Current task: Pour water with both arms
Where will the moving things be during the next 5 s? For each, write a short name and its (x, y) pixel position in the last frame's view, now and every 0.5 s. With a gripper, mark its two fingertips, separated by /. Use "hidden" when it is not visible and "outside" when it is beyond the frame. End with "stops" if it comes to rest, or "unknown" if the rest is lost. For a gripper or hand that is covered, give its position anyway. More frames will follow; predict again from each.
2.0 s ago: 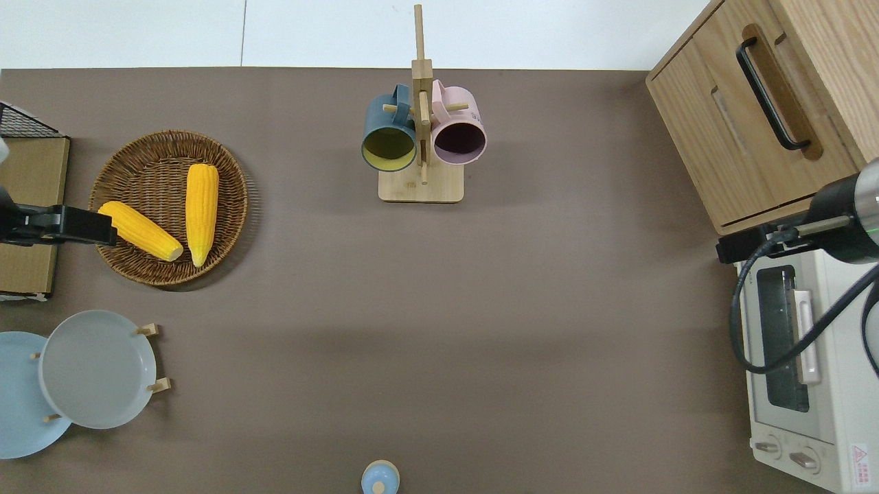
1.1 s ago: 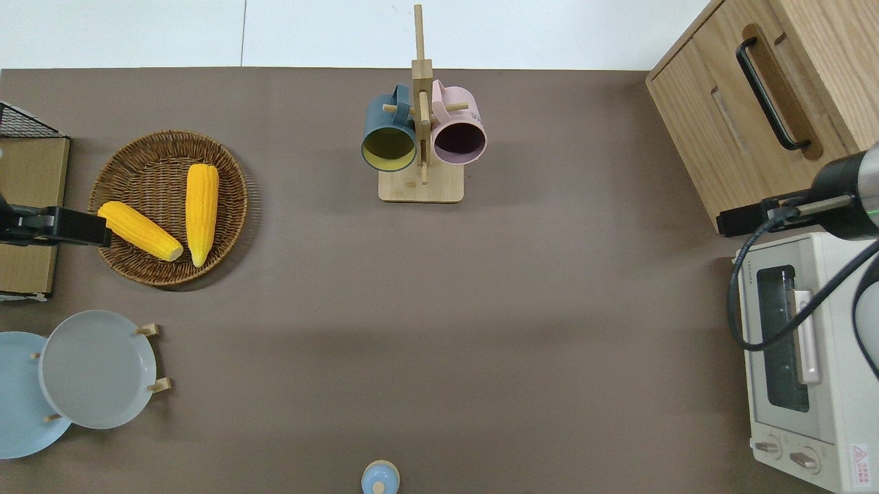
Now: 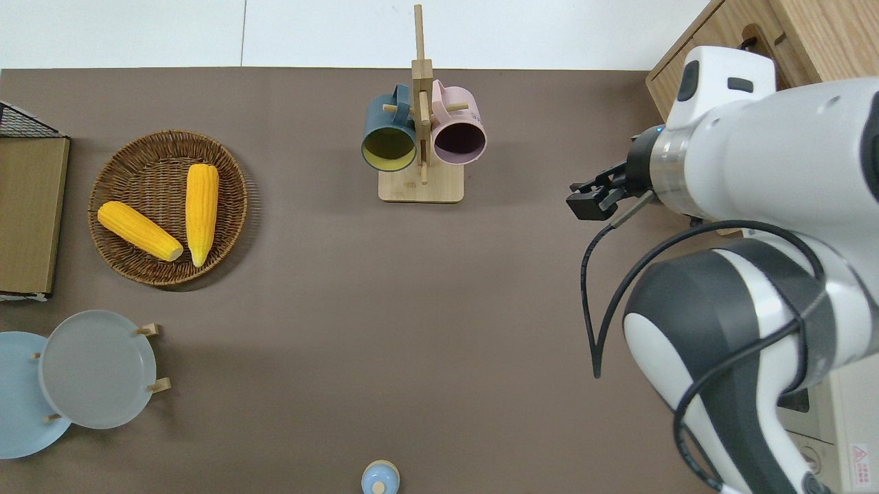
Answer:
right gripper: (570, 189)/(575, 214) (512, 174)/(517, 198) (485, 166)/(494, 190) (468, 166)/(479, 188) (462, 163)/(476, 181) (460, 159)/(477, 177) (466, 146)/(484, 161) (472, 143)/(483, 153) stops

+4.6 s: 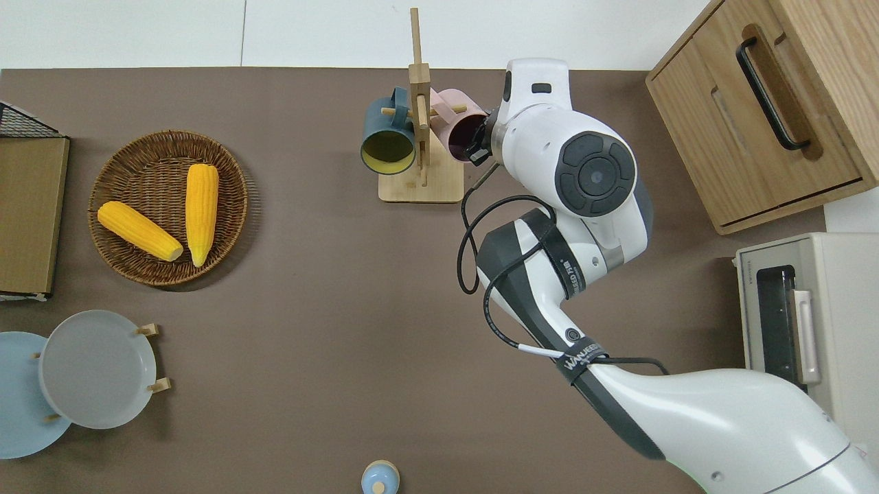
pink mug: (461, 125) (461, 125) (461, 125) (461, 125) (462, 126) (467, 128) (477, 128) (489, 125) (507, 121) (539, 117) (581, 127)
right gripper: (474, 140)/(482, 148) (474, 140)/(482, 148) (474, 140)/(482, 148) (474, 140)/(482, 148) (475, 141)/(483, 150) (480, 143)/(487, 151) (489, 143)/(496, 151) (500, 140)/(506, 148) (519, 135)/(524, 144) (553, 129)/(557, 139) (598, 139)/(601, 149)

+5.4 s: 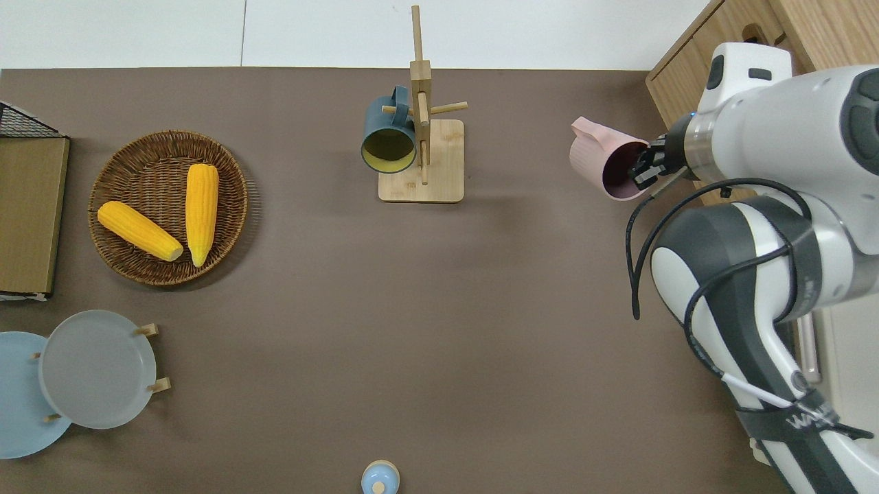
pink mug: (610, 159) (591, 200) (528, 224) (448, 251) (386, 261) (326, 269) (291, 272) (294, 265) stops
clear water bottle with dark base: hidden hidden (12, 228) (21, 233) (59, 256) (100, 280) (132, 303) (151, 323) (169, 336) (179, 336) (184, 336)
left gripper: outside outside outside (7, 210)/(3, 254) (49, 234)/(48, 275) (95, 259)/(96, 298) (131, 283)/(133, 320) (152, 303)/(153, 342) (170, 317)/(170, 357) (180, 317)/(179, 357) (185, 317)/(184, 357)
right gripper: (629, 169)/(632, 178) (612, 203)/(614, 213) (548, 217)/(551, 225) (457, 234)/(463, 230) (393, 243)/(400, 238) (331, 251)/(339, 246) (295, 255)/(303, 249) (297, 250)/(304, 244) (299, 248)/(306, 243) (295, 248)/(308, 238) (290, 246)/(310, 232)

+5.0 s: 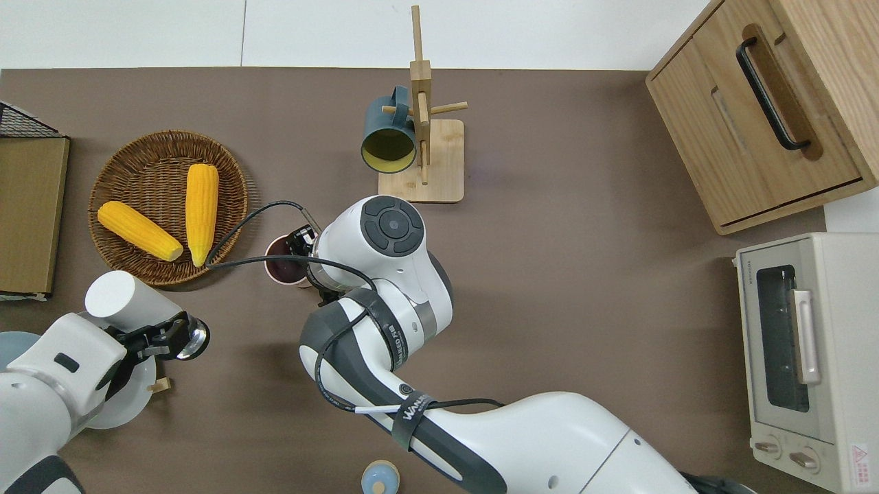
clear water bottle with dark base: (184, 336) (203, 337) (221, 337) (238, 338) (250, 339) (261, 341) (269, 342) (266, 339) (265, 333) (264, 324) (266, 320)
left gripper: (185, 317)/(184, 357) (206, 318)/(203, 358) (227, 319)/(221, 359) (246, 320)/(238, 360) (258, 321)/(249, 360) (271, 323)/(260, 360) (280, 324)/(268, 360) (283, 324)/(259, 351) (286, 321)/(252, 338) (288, 314)/(248, 322) (290, 316)/(248, 317)
right gripper: (290, 246)/(310, 232) (311, 234)/(330, 219) (333, 223)/(350, 206) (370, 214)/(384, 197) (468, 214)/(479, 200) (567, 213)/(574, 202) (652, 215)/(657, 206) (679, 220)/(681, 208) (697, 219)/(698, 205) stops

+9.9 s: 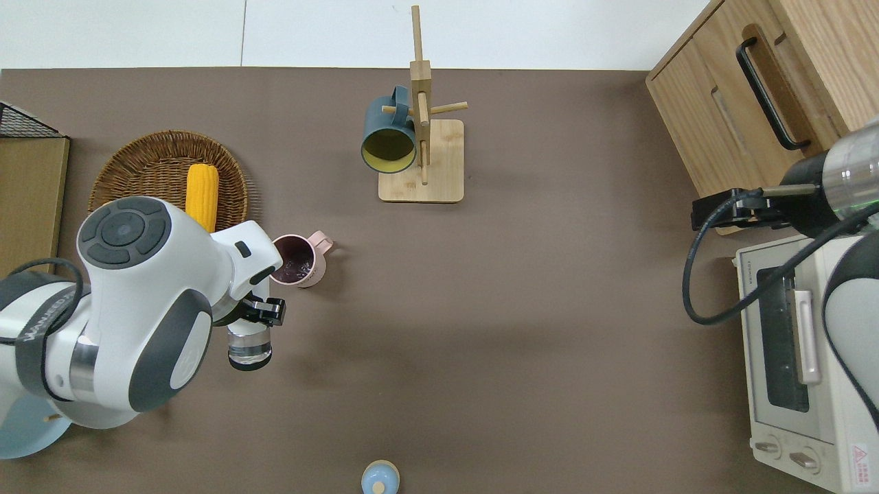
clear water bottle with dark base: (255, 314) (259, 322) (232, 313) (205, 303) hidden hidden hidden hidden hidden hidden hidden
left gripper: (282, 312)/(235, 310) (285, 314)/(241, 319) (253, 299)/(218, 319) (220, 284)/(194, 318) outside outside outside outside outside outside outside

